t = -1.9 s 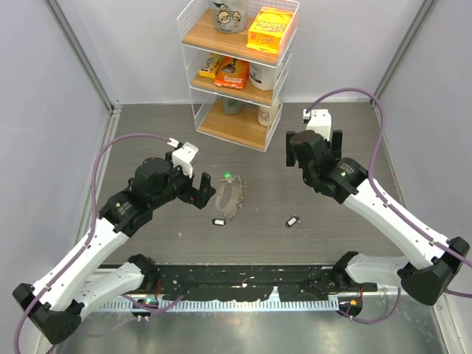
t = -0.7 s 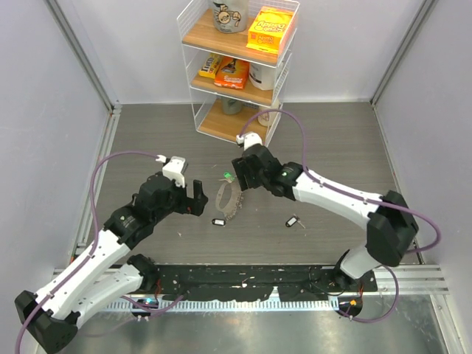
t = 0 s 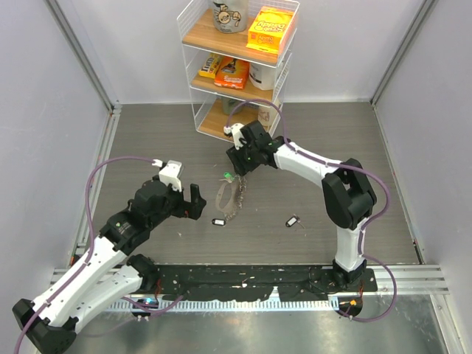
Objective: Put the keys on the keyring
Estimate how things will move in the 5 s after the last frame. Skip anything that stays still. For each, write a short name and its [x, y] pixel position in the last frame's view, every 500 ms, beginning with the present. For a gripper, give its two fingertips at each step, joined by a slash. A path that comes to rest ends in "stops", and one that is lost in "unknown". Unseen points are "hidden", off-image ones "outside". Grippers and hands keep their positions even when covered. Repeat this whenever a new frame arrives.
metal keyring holder with tags: [230, 197] [230, 197] [230, 197] [230, 198] [230, 199] [227, 202] [224, 209] [220, 232] [216, 241] [216, 247] [214, 245]
robot's left gripper: [181, 194]/[204, 200] [182, 195]/[205, 201] [182, 195]/[206, 201] [182, 196]/[206, 203] [183, 197]/[206, 203] [184, 197]/[207, 204] [198, 198]/[215, 212] [206, 198]/[215, 222] [213, 197]/[218, 224] [220, 197]/[222, 225] [223, 210]/[223, 221]
robot's right gripper: [237, 172]/[247, 165] [238, 178]/[246, 171] [236, 180]/[245, 173] [237, 184]/[244, 178] [241, 185]/[244, 183] [245, 188]/[245, 187] [236, 191]/[237, 191] [234, 212]/[234, 211] [231, 216]/[231, 215] [230, 221]/[230, 221] [229, 220]/[229, 220]

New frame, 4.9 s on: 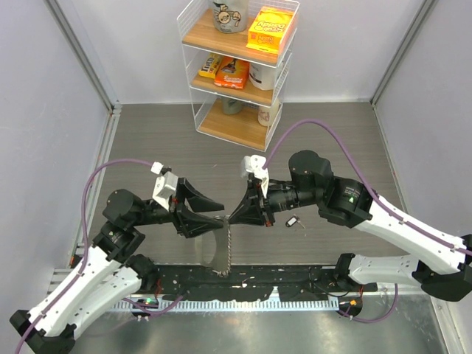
robot's left gripper: [223, 207]/[223, 222] [226, 214]/[224, 223] [226, 219]/[226, 219] [224, 220]/[224, 220] stops
robot's right gripper: [229, 221]/[229, 220] [229, 220]/[229, 220] [228, 219]/[228, 219] [228, 223]/[228, 216] [242, 227]/[242, 206] [233, 222]/[233, 207] [227, 223]/[227, 212] [225, 222]/[225, 217] stops

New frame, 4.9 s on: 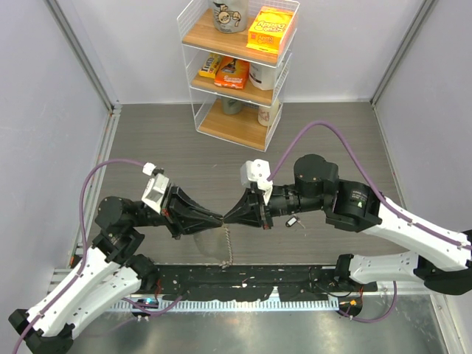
metal keyring holder with tags: [212, 239] [215, 238] [214, 238] [212, 239] [214, 235] [214, 233] [215, 230] [215, 230] [215, 229] [218, 225] [218, 219]
robot's right gripper: [224, 219]/[224, 218] [228, 218]/[228, 218] [226, 219]/[226, 218] [224, 218]/[224, 218] [236, 216]/[236, 215] [233, 217]/[233, 217] [233, 216]/[233, 215] [233, 214]/[233, 214] [234, 210]/[234, 209] [233, 207]/[233, 206] [238, 201]/[238, 201]

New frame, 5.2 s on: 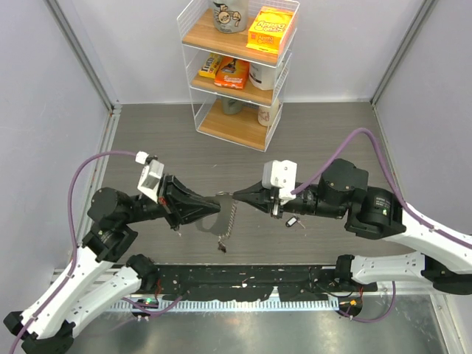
metal keyring holder with tags: [216, 215] [214, 205] [212, 200] [212, 201] [215, 215] [209, 235] [205, 248] [203, 252] stops
robot's left gripper: [220, 207]/[220, 207] [218, 197]/[218, 197] [219, 188]/[219, 188] [218, 188]/[218, 188] [216, 208]/[216, 208] [209, 233]/[209, 233] [203, 247]/[203, 247] [201, 252]/[201, 252] stops
robot's right gripper: [234, 194]/[234, 194] [230, 182]/[230, 182] [230, 174]/[230, 174] [228, 181]/[232, 168] [258, 182]/[267, 162] [253, 224]/[256, 198] [243, 251]/[238, 225] [223, 259]/[217, 239] [219, 261]/[213, 244] [214, 261]/[210, 249] [215, 262]/[211, 253]

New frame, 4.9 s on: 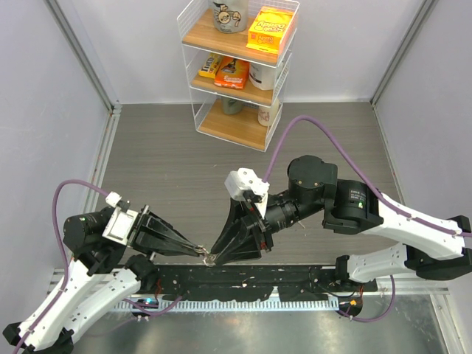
metal keyring holder with tags: [201, 254] [201, 252] [202, 252] [203, 251] [203, 251] [202, 251] [202, 251] [205, 249] [206, 246] [207, 241] [207, 238]
robot's left gripper: [199, 252]/[199, 252] [199, 251]/[199, 251] [199, 250]/[199, 250] [199, 250]/[199, 250] [199, 250]/[199, 250] [199, 250]/[199, 250] [199, 250]/[199, 250] [200, 248]/[200, 248] [201, 246]/[201, 246] [202, 243]/[202, 243] [202, 236]/[202, 236]
robot's right gripper: [215, 262]/[212, 253] [211, 262]/[208, 251] [213, 255]/[212, 252] [221, 254]/[221, 252] [218, 259]/[214, 244] [213, 255]/[211, 246] [213, 252]/[212, 251] [215, 248]/[215, 248] [220, 242]/[220, 242] [221, 236]/[221, 236] [222, 223]/[222, 223]

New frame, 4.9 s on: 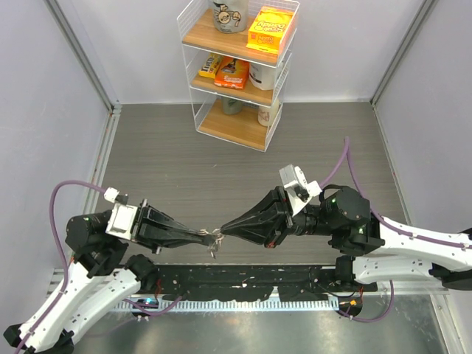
metal keyring holder with tags: [208, 238] [205, 237] [204, 247] [201, 257] [201, 259] [200, 259] [200, 259] [201, 254] [202, 248] [204, 237] [205, 221]
robot's left gripper: [203, 237]/[203, 237] [200, 234]/[200, 234] [201, 245]/[201, 245] [198, 256]/[198, 256] [197, 258]/[197, 258] [197, 258]/[197, 258] [197, 257]/[197, 257] [197, 256]/[197, 256] [198, 247]/[198, 247] [201, 234]/[201, 234] [203, 218]/[203, 218]
robot's right gripper: [222, 226]/[222, 226] [221, 220]/[221, 220] [226, 237]/[223, 223] [219, 259]/[213, 245] [218, 263]/[213, 251] [213, 264]/[208, 252] [211, 262]/[210, 259] [214, 257]/[213, 256] [215, 240]/[215, 240] [216, 227]/[216, 225] [230, 224]/[231, 207]

